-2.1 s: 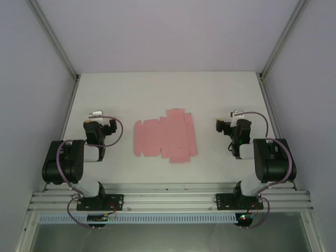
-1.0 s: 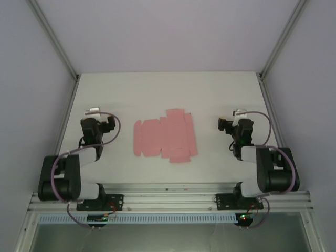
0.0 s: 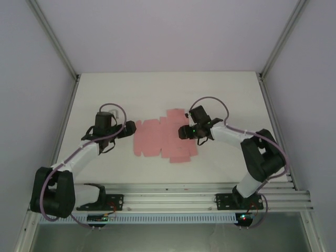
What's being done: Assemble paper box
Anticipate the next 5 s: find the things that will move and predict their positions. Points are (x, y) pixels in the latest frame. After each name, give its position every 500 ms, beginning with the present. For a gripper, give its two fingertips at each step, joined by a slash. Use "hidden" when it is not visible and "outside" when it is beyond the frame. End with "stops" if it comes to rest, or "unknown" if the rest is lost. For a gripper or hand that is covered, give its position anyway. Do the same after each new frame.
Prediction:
pink paper box: (166, 137) (169, 135) (171, 133) (173, 131) (173, 131) (174, 131) (172, 124) (174, 117) (174, 114) (174, 115) (173, 126)
robot's left gripper: (117, 128)/(133, 124) (125, 134)/(139, 130) (136, 134)/(148, 130) (150, 132)/(157, 130) (159, 124)/(167, 123) (156, 124)/(156, 124) (152, 117)/(152, 117) (145, 119)/(145, 119) (145, 120)/(145, 121) (124, 120)/(141, 119) (123, 119)/(140, 116)
robot's right gripper: (180, 133)/(189, 132) (185, 134)/(192, 134) (185, 134)/(192, 134) (185, 133)/(191, 134) (185, 133)/(191, 133) (191, 136)/(198, 136) (204, 127)/(215, 127) (201, 129)/(208, 123) (202, 123)/(202, 123) (203, 126)/(203, 126) (200, 118)/(200, 118)

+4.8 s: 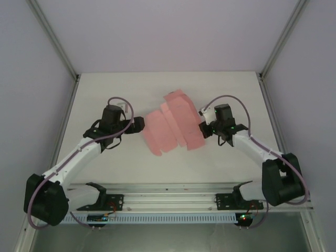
pink paper box: (173, 124) (173, 129) stops
robot's left gripper: (124, 121)/(141, 119) (127, 115)/(143, 112) (135, 109)/(150, 106) (147, 109)/(162, 109) (146, 112)/(161, 112) (120, 127)/(135, 123) (134, 125)/(145, 121) (143, 123)/(153, 122) (151, 124)/(163, 126) (143, 121)/(156, 123) (114, 124)/(130, 119)
robot's right gripper: (200, 123)/(200, 123) (192, 115)/(192, 114) (186, 111)/(187, 111) (186, 111)/(186, 111) (187, 113)/(187, 113) (189, 113)/(189, 113) (188, 114)/(188, 114) (190, 114)/(191, 114) (191, 114)/(191, 113) (191, 113)/(191, 113) (180, 108)/(180, 108)

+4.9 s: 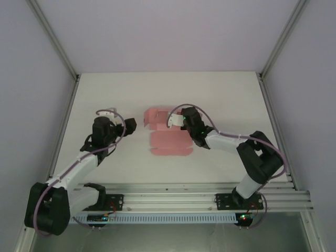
robot's left gripper: (117, 121)/(133, 118) (119, 118)/(133, 113) (138, 120)/(150, 120) (149, 122)/(158, 123) (155, 120)/(161, 122) (157, 119)/(162, 121) (157, 115)/(158, 115) (157, 114)/(159, 115) (158, 115)/(158, 115) stops
robot's right gripper: (183, 109)/(183, 109) (176, 111)/(176, 111) (178, 112)/(178, 112) (178, 113)/(178, 113) (181, 114)/(181, 114) (180, 114)/(180, 114) (180, 115)/(180, 114) (180, 115)/(180, 114) (179, 121)/(181, 114) (186, 117)/(201, 103) (189, 114)/(205, 104)

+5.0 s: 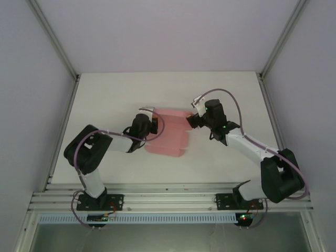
robot's right gripper: (189, 114)/(205, 104) (182, 115)/(197, 105) (190, 119)/(208, 112) (199, 131)/(217, 126) (190, 123)/(208, 117) (180, 125)/(197, 118) (200, 118)/(219, 113) (202, 118)/(218, 118) (180, 127)/(193, 123) (186, 124)/(200, 119) (185, 129)/(196, 122)

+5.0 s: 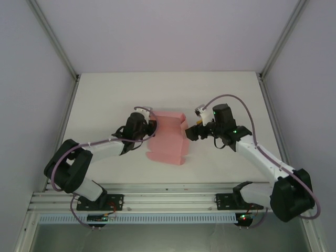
pink paper box: (167, 137) (171, 135) (175, 132) (176, 130) (168, 128) (156, 133) (151, 137) (156, 133) (156, 131) (156, 131) (159, 124)
robot's left gripper: (156, 120)/(157, 120) (157, 119)/(158, 119) (156, 114)/(156, 114) (159, 114)/(159, 114) (155, 114)/(155, 114) (155, 121)/(156, 121) (162, 121)/(163, 122) (167, 115)/(167, 124) (163, 98)/(172, 115) (113, 120)/(132, 116) (106, 128)/(124, 121)
robot's right gripper: (185, 129)/(196, 122) (178, 121)/(184, 117) (188, 107)/(189, 107) (190, 108)/(191, 108) (178, 114)/(195, 109) (203, 124)/(221, 124) (212, 130)/(230, 132) (213, 133)/(231, 136) (205, 131)/(222, 130) (169, 122)/(180, 111) (165, 124)/(167, 121)

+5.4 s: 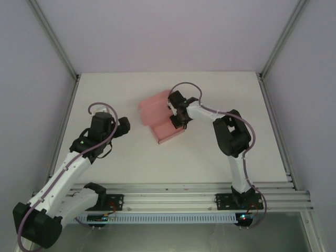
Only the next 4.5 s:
pink paper box: (163, 116) (171, 117) (171, 117) (171, 117) (172, 117) (172, 117) (171, 114) (171, 111) (170, 116) (170, 124)
robot's left gripper: (105, 126)/(124, 119) (112, 126)/(130, 120) (130, 103)/(148, 101) (150, 103)/(158, 106) (153, 105)/(157, 107) (154, 106)/(154, 106) (156, 100)/(156, 100) (154, 102)/(154, 102) (155, 103)/(155, 103) (156, 114)/(156, 114)
robot's right gripper: (177, 122)/(178, 121) (183, 130)/(188, 130) (182, 105)/(199, 102) (182, 100)/(191, 94) (184, 108)/(190, 102) (187, 106)/(188, 105) (188, 101)/(188, 101) (182, 99)/(182, 99) (182, 108)/(182, 108) (182, 119)/(183, 119)

